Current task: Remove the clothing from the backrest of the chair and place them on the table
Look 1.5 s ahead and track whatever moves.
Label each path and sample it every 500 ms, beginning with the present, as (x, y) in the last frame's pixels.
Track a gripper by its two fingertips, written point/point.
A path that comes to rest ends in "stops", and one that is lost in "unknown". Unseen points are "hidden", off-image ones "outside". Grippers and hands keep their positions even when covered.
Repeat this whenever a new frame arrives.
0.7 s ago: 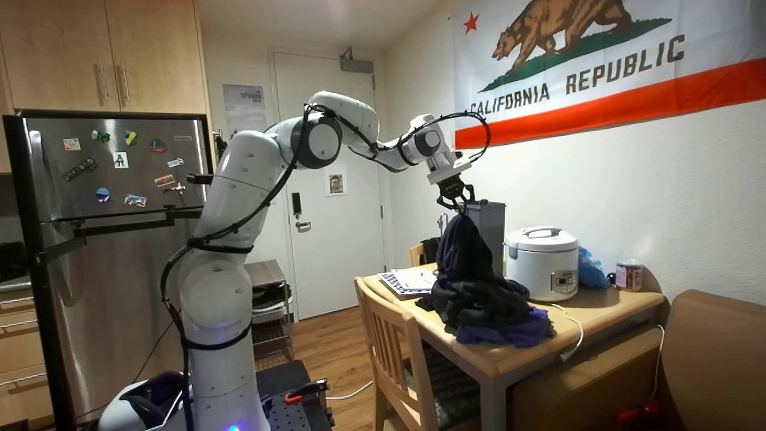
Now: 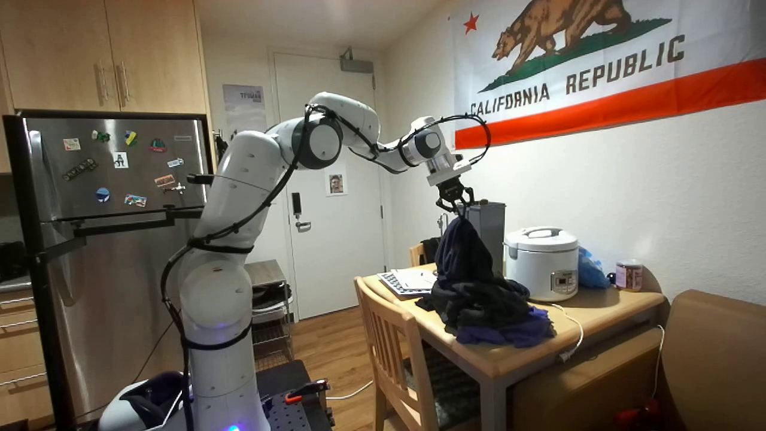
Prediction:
dark navy clothing: (463, 257) (457, 275) stops
gripper: (464, 219)/(462, 220) (469, 217)/(458, 221) (476, 197)/(453, 208) (463, 163)/(441, 178)

